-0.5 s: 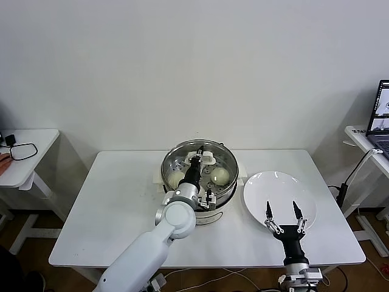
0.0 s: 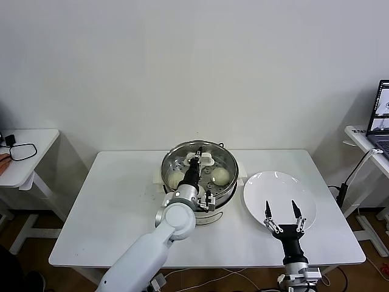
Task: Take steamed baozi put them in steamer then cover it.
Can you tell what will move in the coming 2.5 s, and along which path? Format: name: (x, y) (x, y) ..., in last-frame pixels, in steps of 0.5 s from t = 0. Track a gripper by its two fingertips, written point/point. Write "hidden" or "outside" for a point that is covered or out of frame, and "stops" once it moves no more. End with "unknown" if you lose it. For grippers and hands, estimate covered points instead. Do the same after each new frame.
robot's left gripper: (201, 145)/(201, 148) (202, 147)/(202, 150) (199, 146)/(199, 154) (189, 151)/(194, 170) (154, 157)/(177, 175) (117, 173)/(147, 181)
robot's right gripper: (294, 202)/(268, 202) (294, 201)/(268, 202) (294, 201)/(268, 201) (294, 199)/(268, 199) (298, 195)/(271, 195) (301, 188)/(274, 187)

